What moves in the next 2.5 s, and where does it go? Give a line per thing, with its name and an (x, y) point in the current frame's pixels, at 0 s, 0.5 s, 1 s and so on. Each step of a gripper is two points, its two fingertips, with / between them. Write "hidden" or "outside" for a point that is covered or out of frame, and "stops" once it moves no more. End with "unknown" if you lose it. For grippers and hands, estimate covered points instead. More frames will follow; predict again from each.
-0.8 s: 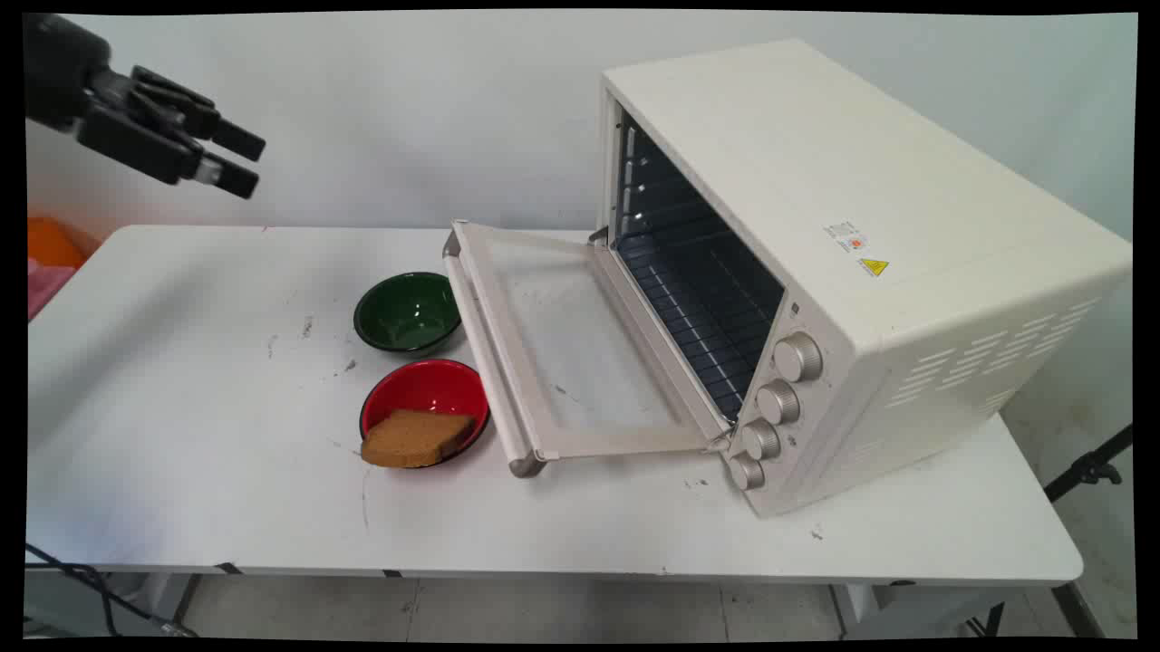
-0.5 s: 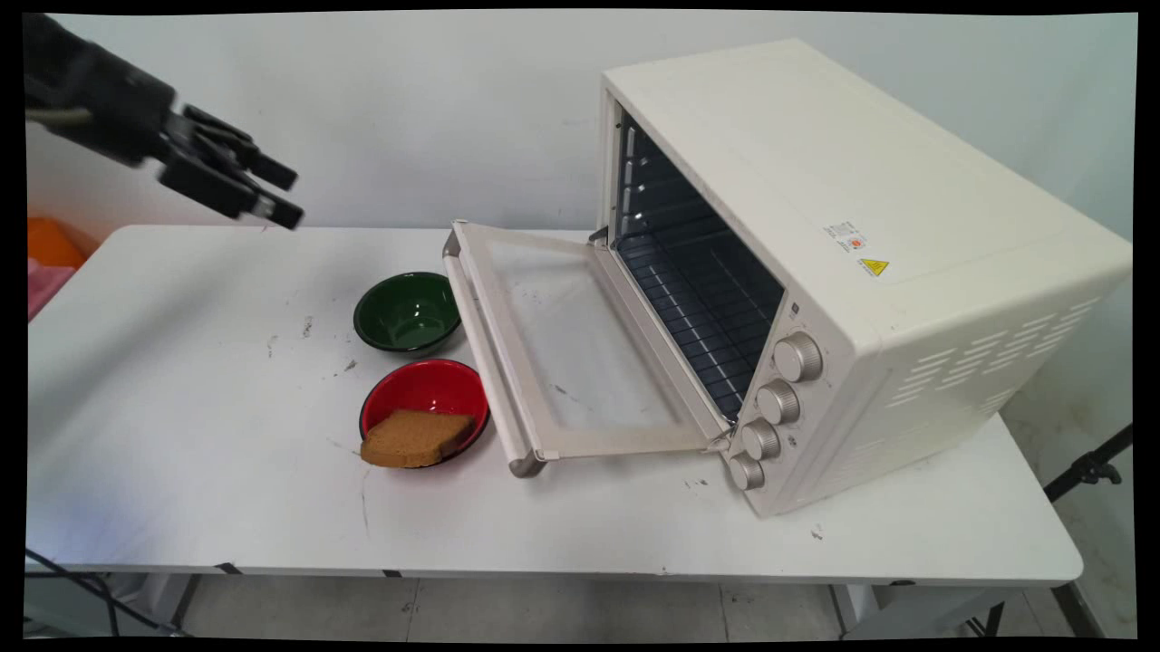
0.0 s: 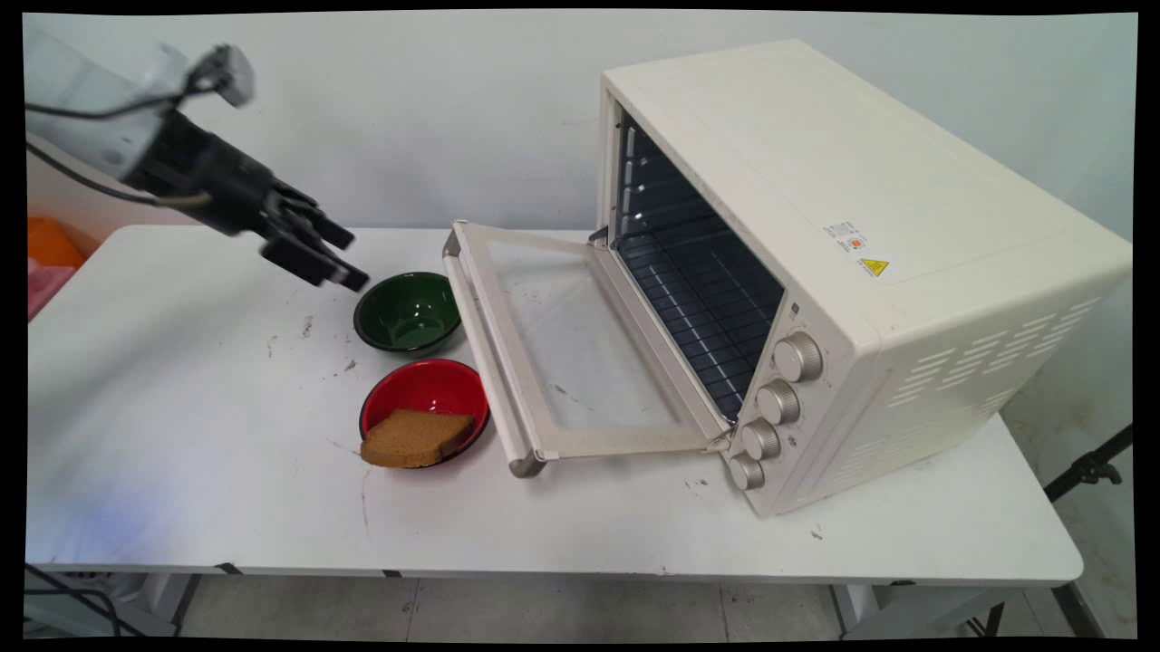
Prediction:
glass oven door: (571, 342) (571, 342) (571, 342) (571, 342) (574, 334) (584, 315)
black robot gripper: (362, 283)/(350, 241) (427, 322)/(409, 282) (446, 331)/(426, 295) (469, 338)/(453, 304) (488, 328)/(473, 296) (502, 308)/(488, 275)

